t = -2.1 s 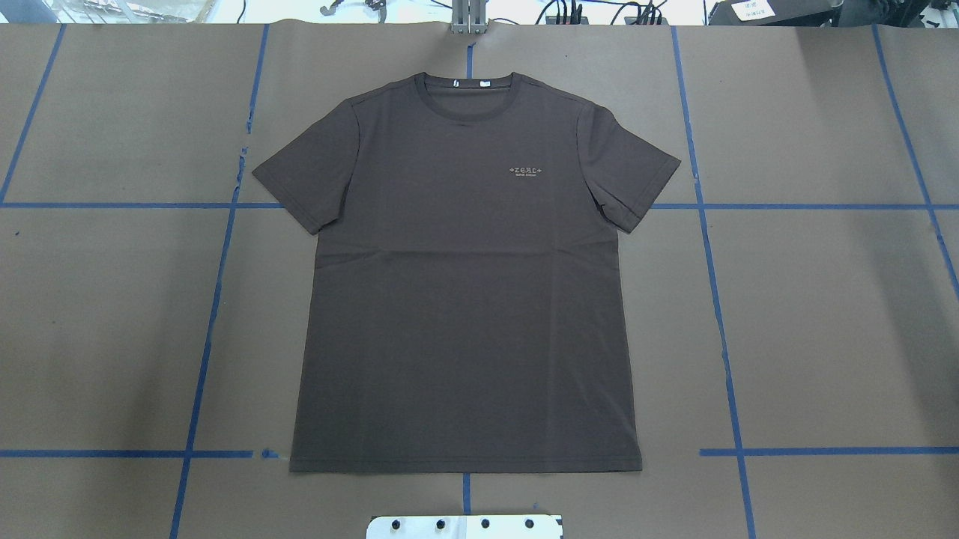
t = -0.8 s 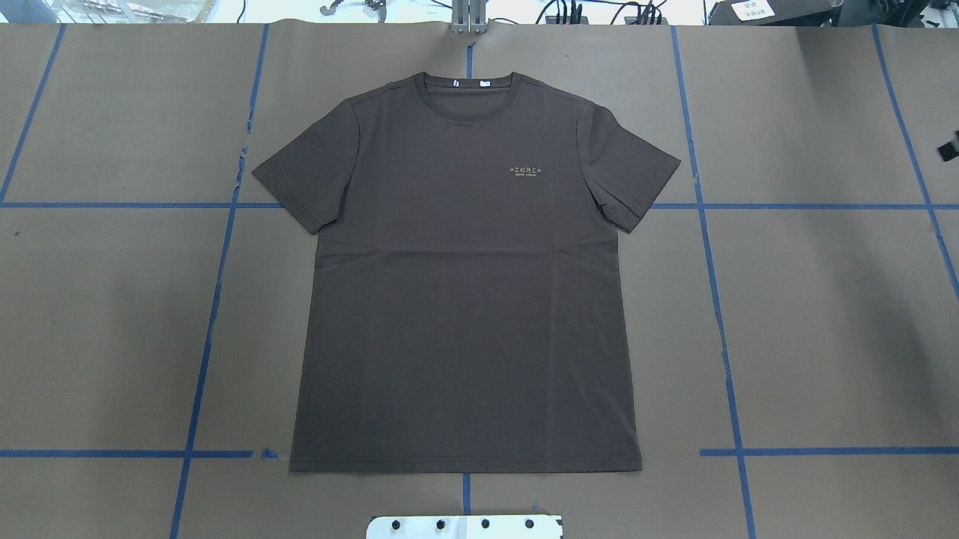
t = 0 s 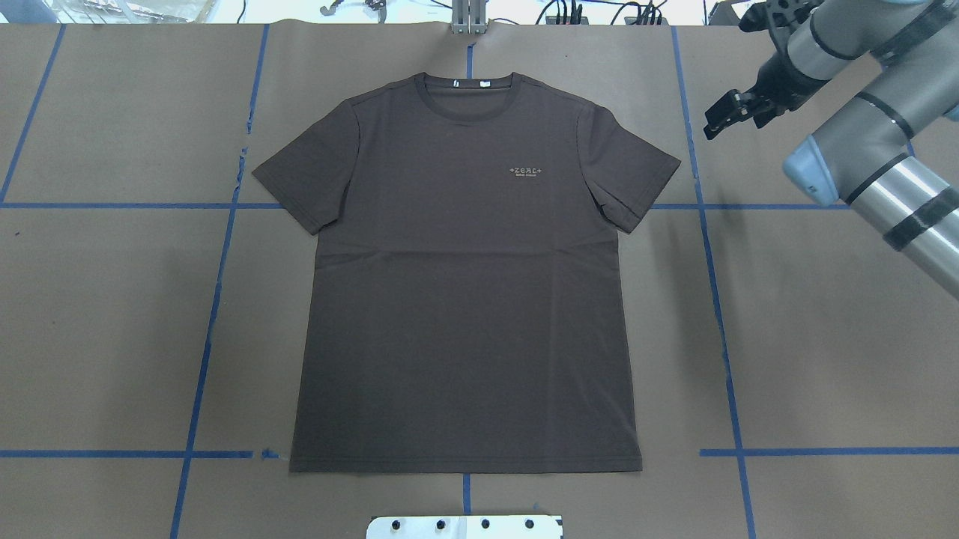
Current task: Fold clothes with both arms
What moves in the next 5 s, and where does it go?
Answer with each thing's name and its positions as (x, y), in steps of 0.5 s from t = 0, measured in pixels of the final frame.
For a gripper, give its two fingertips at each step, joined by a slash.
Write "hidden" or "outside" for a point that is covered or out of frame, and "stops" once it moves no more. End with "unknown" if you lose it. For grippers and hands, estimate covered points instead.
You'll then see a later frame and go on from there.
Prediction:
robot's left gripper: outside outside outside outside outside outside outside outside outside outside outside/(2, 104)
robot's right gripper: (708, 136)/(754, 126) (667, 149)/(712, 141) (656, 161)/(701, 154) (650, 161)/(695, 154) (654, 163)/(692, 157) (664, 164)/(679, 162) (658, 152)/(659, 151) (614, 124)/(615, 124) (539, 135)/(540, 135) (514, 139)/(517, 139) (505, 130)/(543, 127)

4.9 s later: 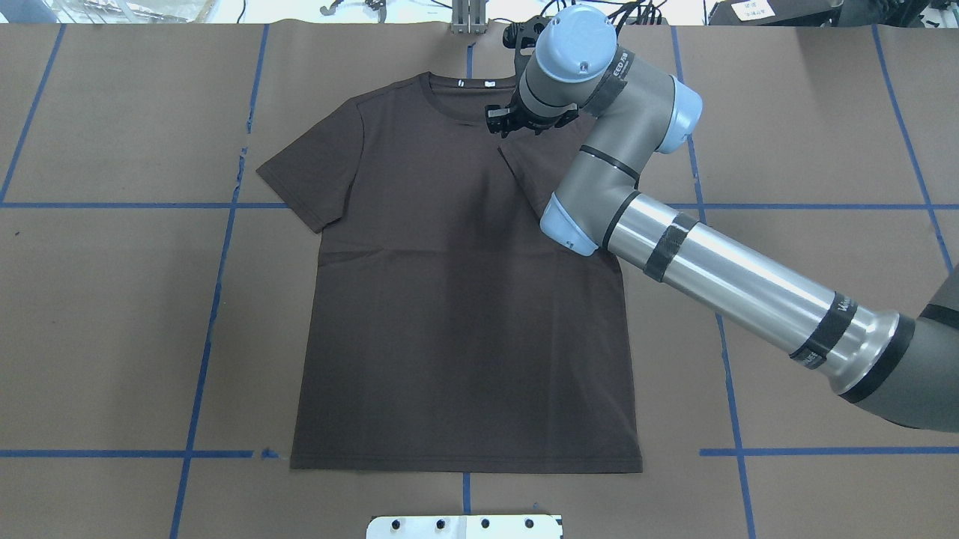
robot's left gripper: outside (47, 90)/(103, 103) (165, 128)/(220, 126) (223, 147)/(274, 142) (235, 157)/(282, 152) (243, 169)/(286, 166) (244, 171)/(283, 168) (250, 170)/(280, 168) (261, 169)/(275, 168) (274, 163)/(276, 163) (314, 136)/(315, 136)
robot's right gripper: (506, 134)/(534, 131) (535, 117)/(589, 119) (626, 123)/(686, 124) (679, 140)/(739, 134) (681, 149)/(740, 143) stops

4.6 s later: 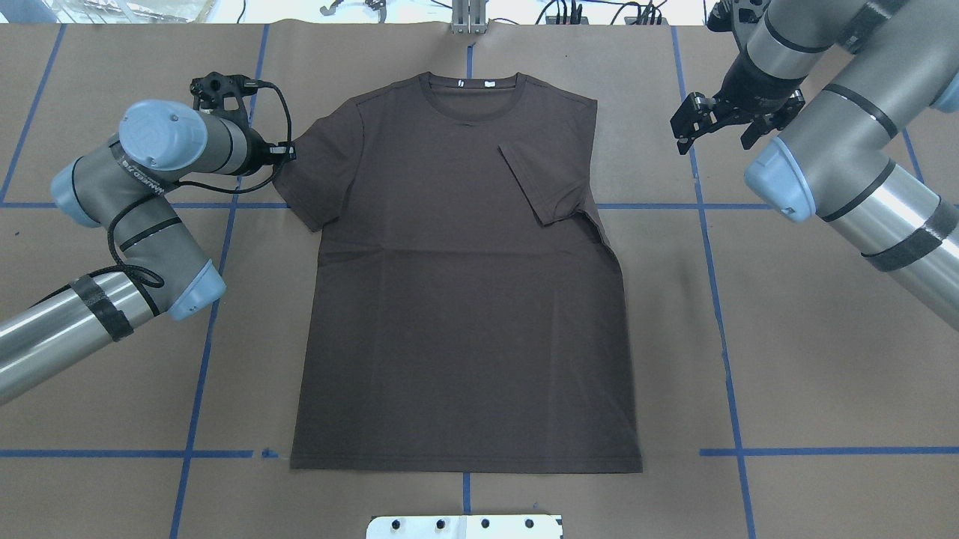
robot's left gripper: (278, 160)/(280, 160) (331, 132)/(332, 132) (410, 135)/(412, 134) (413, 141)/(430, 136) (378, 158)/(429, 143) (303, 198)/(362, 190) (261, 220)/(323, 213) (262, 226)/(324, 220) (263, 227)/(326, 221) stops
robot's right gripper: (682, 151)/(741, 146) (683, 152)/(742, 148) (687, 155)/(745, 151) (686, 157)/(745, 153) (681, 178)/(740, 176) (633, 291)/(692, 299) (635, 414)/(693, 419) (610, 468)/(671, 471) (592, 469)/(654, 472) (601, 452)/(662, 456) (602, 452)/(661, 457)

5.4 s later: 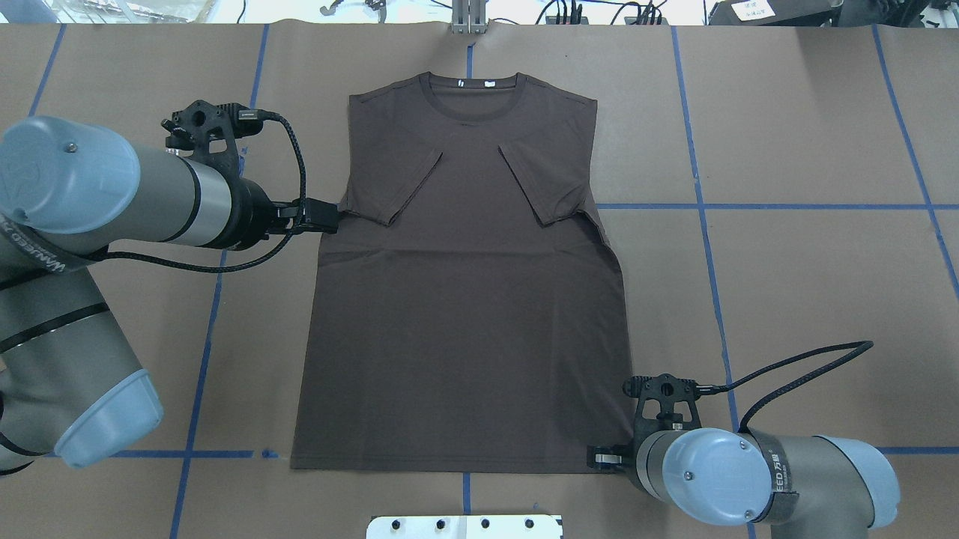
robot's left gripper: (270, 231)/(333, 225) (271, 231)/(333, 225) (272, 231)/(334, 225) (277, 237)/(339, 231) (312, 324)/(371, 306) (300, 411)/(356, 384) (277, 436)/(334, 409) (275, 458)/(330, 432) (275, 469)/(328, 445) (276, 470)/(325, 447) (296, 462)/(310, 455)
robot's right gripper: (603, 456)/(657, 460) (616, 459)/(641, 461) (628, 460)/(631, 460) (625, 454)/(626, 454) (623, 441)/(624, 441) (619, 425)/(619, 425) (616, 416)/(617, 416) stops

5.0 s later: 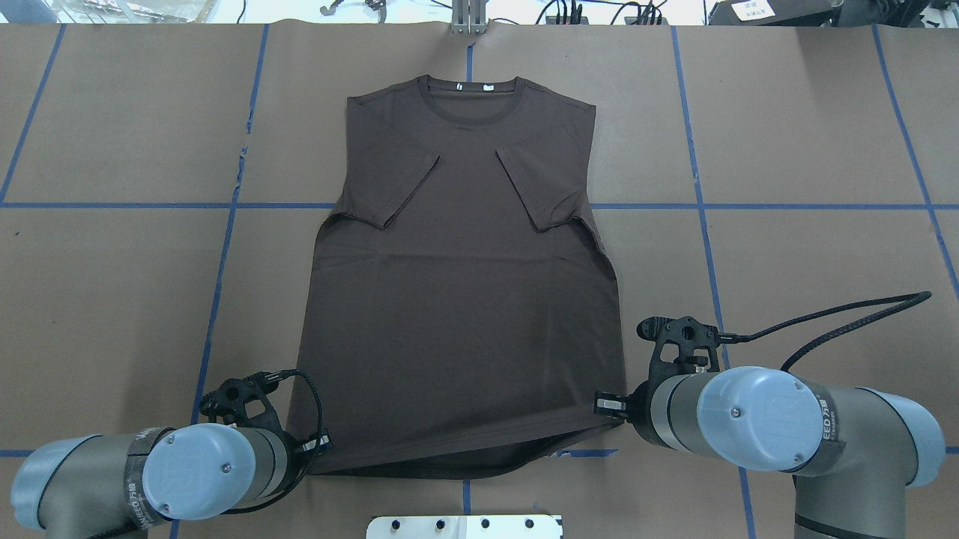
dark grey T-shirt: (463, 284) (463, 285) (462, 291) (469, 329) (473, 353) (472, 335) (472, 278) (471, 253) (469, 241) stops
robot's left gripper: (297, 461)/(309, 456) (306, 458)/(309, 456) (295, 461)/(298, 460) (288, 489)/(291, 488) outside (306, 477)/(309, 476) (312, 333)/(315, 332) (305, 229)/(308, 228) (302, 195)/(305, 194) (317, 181)/(319, 180) (328, 175)/(330, 174)
robot's right gripper: (620, 410)/(621, 410) (621, 409)/(622, 410) (637, 424)/(638, 424) (676, 497)/(677, 497) (682, 534)/(683, 535) (656, 452)/(657, 452) (635, 315)/(636, 315) (629, 212)/(630, 212) (626, 162)/(626, 162) (617, 154)/(617, 155) (615, 156)/(616, 157)

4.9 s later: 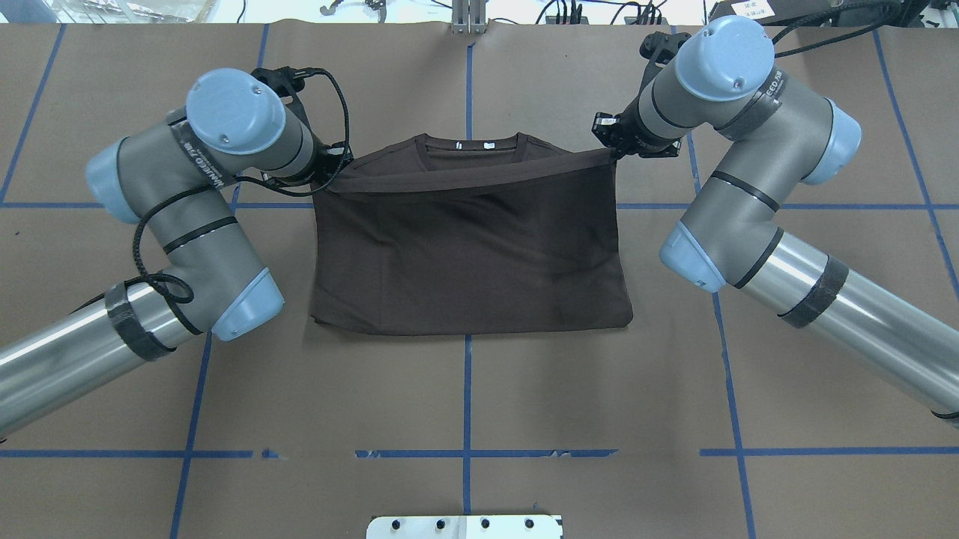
robot's left gripper: (328, 176)/(330, 175) (321, 162)/(324, 161) (325, 154)/(328, 153) (327, 154)/(330, 153) (327, 154)/(330, 153) (324, 155)/(334, 151) (305, 157)/(354, 139) (309, 153)/(361, 134) (314, 149)/(367, 129) stops
robot's right gripper: (615, 156)/(616, 156) (615, 157)/(616, 157) (612, 144)/(612, 144) (615, 132)/(616, 133) (610, 133)/(611, 133) (603, 143)/(605, 143) (588, 138)/(622, 149) (595, 226)/(648, 239) (586, 295)/(639, 304) (591, 303)/(629, 309) (608, 310)/(611, 310)

